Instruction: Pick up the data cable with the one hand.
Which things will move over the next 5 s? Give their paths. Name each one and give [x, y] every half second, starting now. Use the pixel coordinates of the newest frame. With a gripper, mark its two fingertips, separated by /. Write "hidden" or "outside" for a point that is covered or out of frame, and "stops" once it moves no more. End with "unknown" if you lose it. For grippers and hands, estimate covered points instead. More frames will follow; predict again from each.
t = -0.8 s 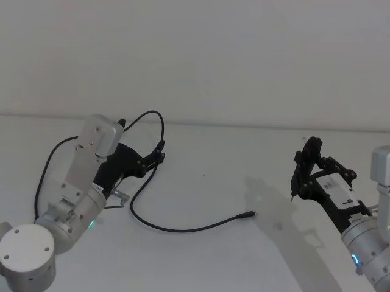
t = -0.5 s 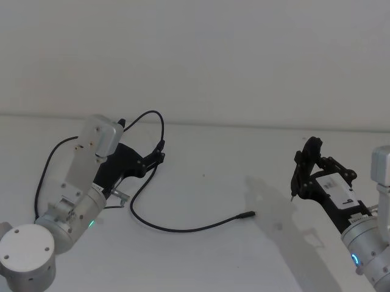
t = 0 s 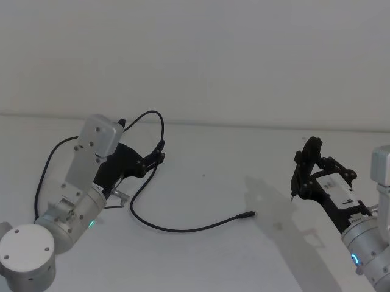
robot's left gripper: [123, 122]/[161, 143] [123, 122]/[161, 143] [128, 123]/[165, 147] [147, 130]/[178, 163] [168, 151]/[188, 192] [176, 173]/[189, 215] [182, 184]/[195, 224] [188, 190]/[201, 229] [192, 194]/[205, 232] [193, 196]/[206, 234] [196, 204]/[204, 228]

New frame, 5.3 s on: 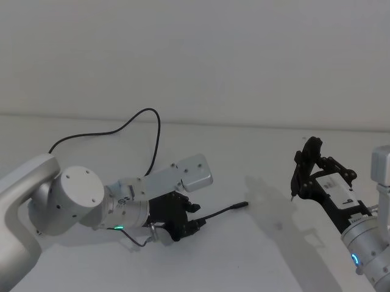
black electric screwdriver: [305, 165] [304, 164] [301, 162] [293, 158] [288, 151] [285, 142] [280, 141] [278, 140] [277, 141] [274, 142] [274, 143]
robot's left gripper: [197, 209]/[202, 223] [198, 214]/[199, 217] [198, 210]/[198, 213] [197, 197]/[197, 200] [197, 194]/[198, 197] stops
robot's right gripper: [299, 151]/[311, 149] [299, 151]/[311, 149] [295, 147]/[307, 144] [286, 143]/[297, 140] [283, 133]/[294, 130] [280, 126]/[291, 123] [275, 124]/[286, 122] [274, 123]/[284, 121] [272, 124]/[282, 121] [269, 126]/[279, 123] [268, 127]/[278, 124]

